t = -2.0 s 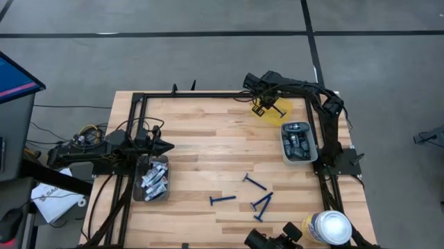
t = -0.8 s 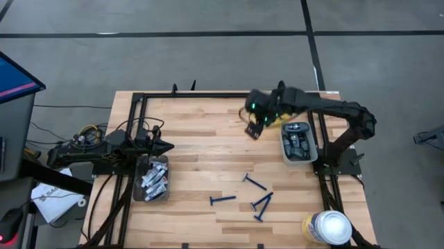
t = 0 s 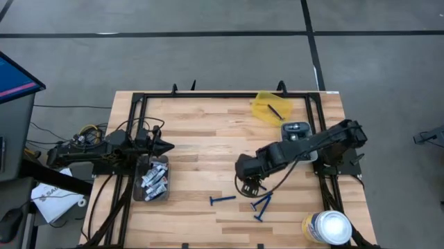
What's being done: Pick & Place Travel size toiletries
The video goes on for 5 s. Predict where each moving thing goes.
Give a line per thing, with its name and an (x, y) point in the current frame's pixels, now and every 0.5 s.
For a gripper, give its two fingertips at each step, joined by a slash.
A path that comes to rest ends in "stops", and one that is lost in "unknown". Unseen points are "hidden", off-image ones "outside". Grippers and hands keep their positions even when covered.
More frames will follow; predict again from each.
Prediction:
blue disposable razor: (255, 183) (255, 183) (255, 183) (255, 183) (256, 182) (252, 179) (243, 151) hidden (269, 104) (269, 108) (269, 110)
robot's right gripper: (247, 181)/(252, 171) (264, 186)/(268, 176) (263, 190)/(266, 181) (261, 188)/(264, 179) (264, 183)/(266, 180) (264, 179)/(264, 179) (251, 153)/(251, 153) (264, 107)/(264, 107) (276, 107)/(276, 107) (275, 113)/(276, 112) (269, 109)/(275, 103)

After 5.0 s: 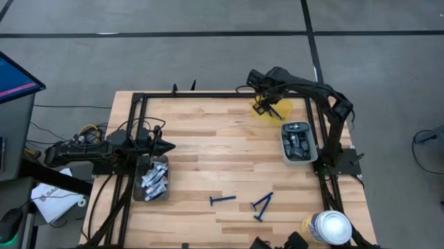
robot's right gripper: (268, 108)/(275, 102) (245, 120)/(248, 112) (241, 165)/(241, 154) (261, 199)/(259, 188) (261, 201)/(259, 191) (261, 205)/(258, 196) (260, 203)/(259, 198) (257, 197)/(257, 196) (250, 168)/(250, 167) (260, 114)/(260, 113) (271, 103)/(271, 102)

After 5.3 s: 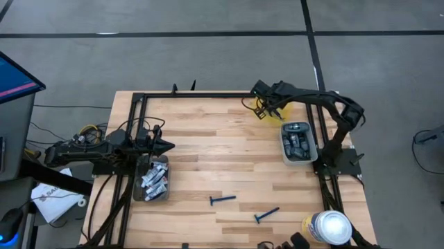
blue disposable razor: (266, 214) (266, 214) (266, 214) (266, 214) (266, 214) hidden hidden hidden hidden hidden (270, 109)
robot's right gripper: (270, 105)/(270, 104) (269, 106)/(272, 104) (252, 103)/(259, 95) (251, 163)/(252, 153) (263, 217)/(260, 206) (266, 220)/(262, 210) (261, 215)/(261, 214) (251, 201)/(251, 199) (248, 133)/(248, 132) (262, 102)/(263, 101) (263, 107)/(266, 105)

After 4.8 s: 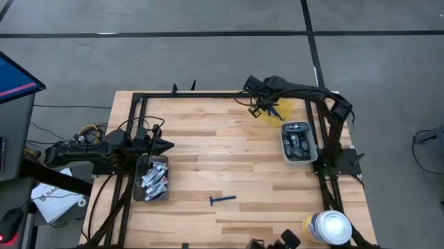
blue disposable razor: (222, 199) (222, 199) (222, 199) (222, 199) (222, 199) (222, 195) (226, 152) (247, 126) (271, 107) stops
robot's right gripper: (264, 105)/(265, 104) (258, 109)/(265, 103) (232, 147)/(233, 138) (224, 200)/(222, 190) (225, 204)/(224, 195) (225, 194)/(225, 193) (228, 163)/(228, 163) (262, 100)/(263, 99) (273, 105)/(274, 104) (269, 108)/(276, 100) (286, 103)/(287, 101)

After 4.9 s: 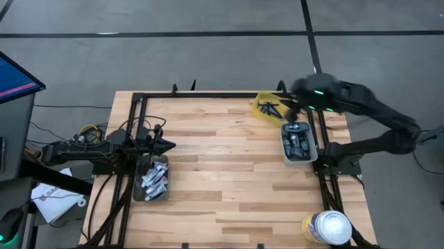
robot's right gripper: (279, 100)/(282, 95) (296, 129)/(296, 129) (284, 145)/(284, 145) (281, 150)/(281, 150) (278, 154)/(278, 154) stops

